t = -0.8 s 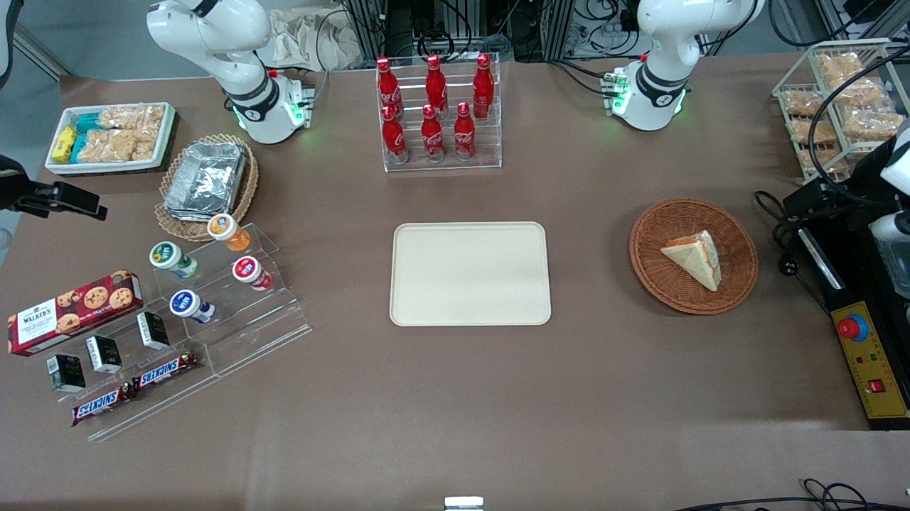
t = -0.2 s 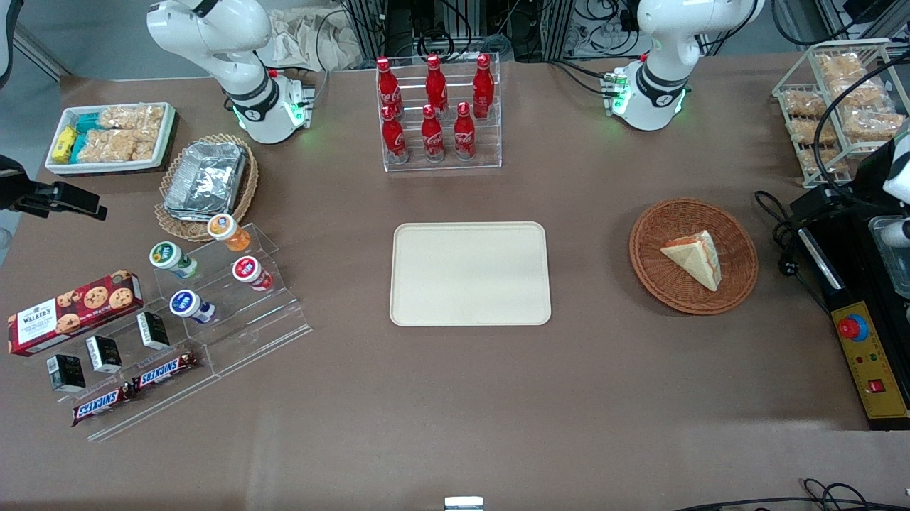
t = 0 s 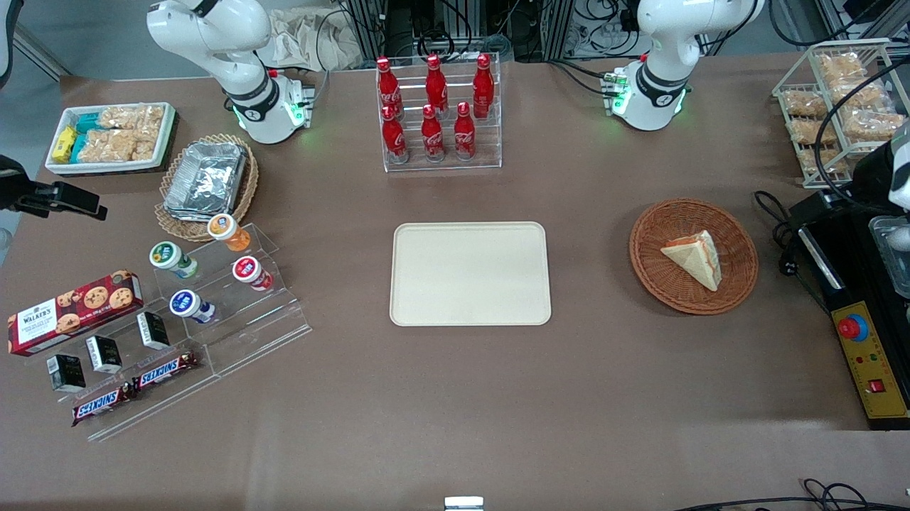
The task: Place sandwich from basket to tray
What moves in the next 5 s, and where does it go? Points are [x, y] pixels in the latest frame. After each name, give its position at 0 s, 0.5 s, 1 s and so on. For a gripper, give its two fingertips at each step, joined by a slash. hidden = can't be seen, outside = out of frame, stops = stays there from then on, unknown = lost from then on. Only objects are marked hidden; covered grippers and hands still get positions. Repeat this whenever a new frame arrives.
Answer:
triangular sandwich: [694, 258] [694, 258] [694, 258] [694, 258] [694, 258] [694, 259] [697, 254] [712, 239] [709, 232] [647, 251] [584, 271]
gripper: [792, 226]/[844, 210] [769, 240]/[801, 212] [738, 245]/[762, 216] [712, 260]/[731, 229] [694, 267]/[711, 238] [686, 266]/[702, 239] [690, 261]/[696, 253] [706, 250]/[706, 250] [725, 236]/[725, 236] [661, 218]/[661, 218] [578, 221]/[578, 221]

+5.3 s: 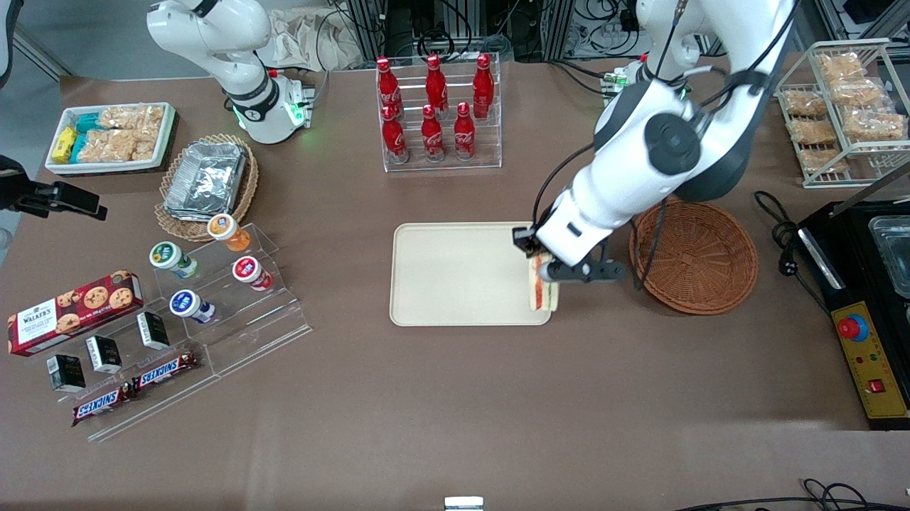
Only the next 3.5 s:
triangular sandwich: [545, 282] [536, 289] [528, 296] [522, 300] [525, 297] stops
gripper: [529, 255]/[529, 255] [508, 294]/[508, 294] [499, 297]/[499, 297] [503, 287]/[503, 287] [495, 285]/[512, 283] [487, 287]/[524, 281] [514, 291]/[557, 279] [596, 270]/[646, 252]

